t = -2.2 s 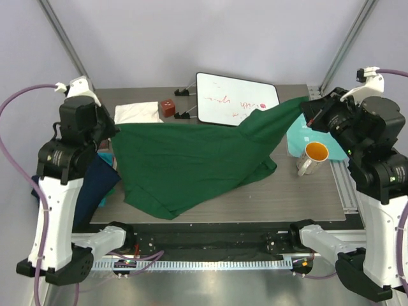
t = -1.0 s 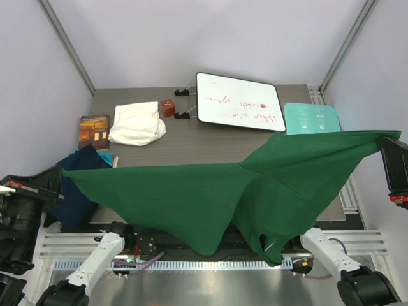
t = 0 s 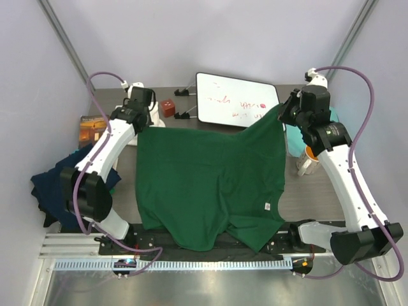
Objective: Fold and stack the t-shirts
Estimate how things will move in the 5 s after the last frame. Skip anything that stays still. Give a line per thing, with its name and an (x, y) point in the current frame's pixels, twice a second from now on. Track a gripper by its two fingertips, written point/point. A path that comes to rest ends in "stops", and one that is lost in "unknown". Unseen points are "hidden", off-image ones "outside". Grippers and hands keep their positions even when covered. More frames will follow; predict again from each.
green t-shirt: (212, 180) (212, 178) (211, 175) (209, 178) (207, 182) (207, 188) (208, 181) (211, 176) (209, 174) (205, 177) (204, 185)
robot's left gripper: (142, 123)/(142, 123) (141, 112)/(141, 112) (141, 113)/(141, 113) (138, 117)/(138, 117) (133, 125)/(133, 125) (137, 139)/(137, 139) (137, 121)/(137, 121) (140, 117)/(140, 117) (132, 117)/(132, 117) (128, 120)/(128, 120) (135, 138)/(135, 138)
robot's right gripper: (280, 109)/(280, 109) (273, 106)/(273, 106) (271, 92)/(271, 92) (268, 101)/(268, 101) (271, 121)/(271, 121) (270, 138)/(270, 138) (278, 110)/(278, 110) (278, 98)/(278, 98) (270, 96)/(270, 96) (269, 110)/(269, 110) (270, 128)/(270, 128)

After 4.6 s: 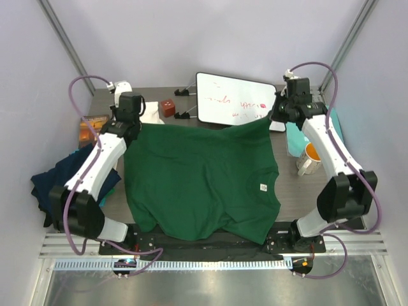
green t-shirt: (203, 179) (205, 188) (205, 189) (204, 191) stops
robot's left gripper: (126, 119)/(126, 119) (137, 146)/(137, 146) (127, 137)/(127, 137) (130, 144)/(130, 144) (130, 152)/(130, 152) (130, 158)/(130, 158) (130, 164)/(130, 164) (124, 163)/(135, 164) (144, 155)/(154, 156) (159, 161)/(167, 162) (160, 162)/(167, 163)
robot's right gripper: (270, 117)/(270, 117) (270, 129)/(270, 129) (269, 127)/(269, 127) (265, 139)/(265, 139) (263, 156)/(263, 156) (258, 172)/(258, 172) (260, 180)/(261, 180) (257, 169)/(265, 171) (244, 163)/(252, 165) (234, 162)/(241, 163) (233, 166)/(233, 166)

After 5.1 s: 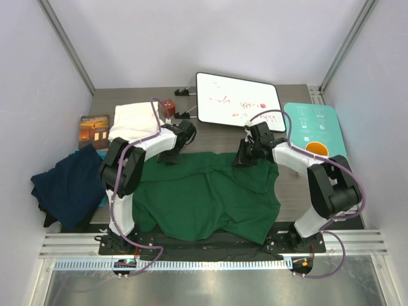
green t-shirt: (204, 194) (204, 194) (204, 194) (204, 194) (204, 194) (203, 192) (206, 184) (208, 176) stops
robot's left gripper: (160, 162)/(167, 163) (160, 162)/(167, 163) (160, 162)/(166, 163) (159, 163)/(166, 164) (146, 167)/(152, 167) (148, 167)/(148, 167) (153, 152)/(153, 152) (153, 149)/(153, 149) (148, 137)/(156, 135) (147, 173)/(151, 171) (141, 182)/(144, 180)
robot's right gripper: (233, 165)/(233, 165) (233, 180)/(235, 180) (230, 178)/(236, 178) (237, 167)/(241, 167) (255, 164)/(260, 165) (258, 162)/(258, 162) (263, 154)/(263, 154) (259, 142)/(259, 142) (257, 128)/(262, 129) (261, 143)/(266, 145) (258, 152)/(263, 153)

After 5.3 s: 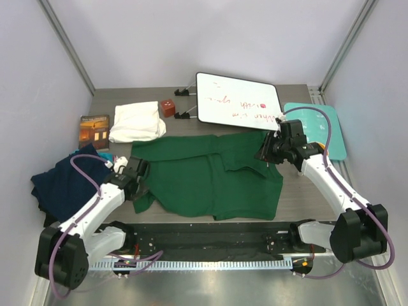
robot's left gripper: (138, 195)/(142, 192) (145, 197)/(148, 195) (144, 204)/(146, 203) (141, 206)/(142, 206) (140, 210)/(141, 210) (141, 196)/(143, 194) (149, 194)/(150, 193) (150, 198)/(150, 198) (144, 208)/(144, 208) (141, 208)/(145, 206) (151, 186)/(157, 184)
robot's right gripper: (256, 157)/(260, 158) (238, 167)/(240, 167) (237, 168)/(237, 168) (237, 167)/(237, 167) (240, 167)/(240, 167) (241, 165)/(241, 165) (244, 162)/(244, 162) (244, 159)/(244, 159) (245, 157)/(245, 157) (245, 154)/(249, 155) (265, 162)/(273, 168)

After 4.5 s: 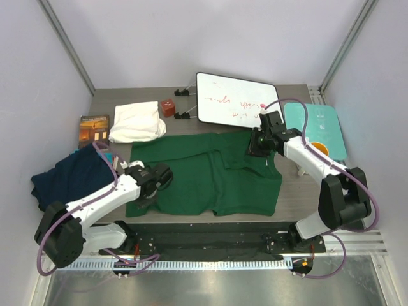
green t-shirt: (205, 173) (205, 173) (205, 173) (205, 173) (205, 173) (203, 173) (200, 171) (196, 169) (193, 168) stops
robot's left gripper: (141, 204)/(146, 202) (152, 186)/(157, 184) (153, 185)/(158, 183) (155, 184)/(161, 182) (155, 184)/(161, 182) (155, 185)/(160, 184) (155, 188)/(160, 186) (156, 189)/(160, 188) (157, 189)/(160, 188) stops
robot's right gripper: (247, 153)/(251, 154) (266, 164)/(274, 170) (270, 184)/(278, 193) (271, 197)/(279, 207) (269, 203)/(275, 210) (268, 198)/(268, 198) (259, 173)/(259, 173) (245, 149)/(245, 149) (235, 146)/(239, 152) (246, 156)/(255, 160) (250, 177)/(261, 181)

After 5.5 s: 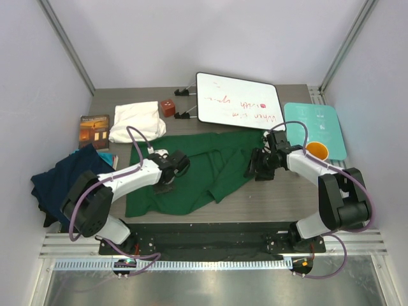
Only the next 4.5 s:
robot's right gripper: (245, 176)/(255, 179) (246, 175)/(246, 175) (234, 158)/(236, 159) (233, 156)/(241, 157) (231, 159)/(239, 160) (229, 162)/(237, 163) (237, 165)/(237, 165) (236, 155)/(236, 155) (236, 147)/(236, 147) (215, 147)/(221, 148)

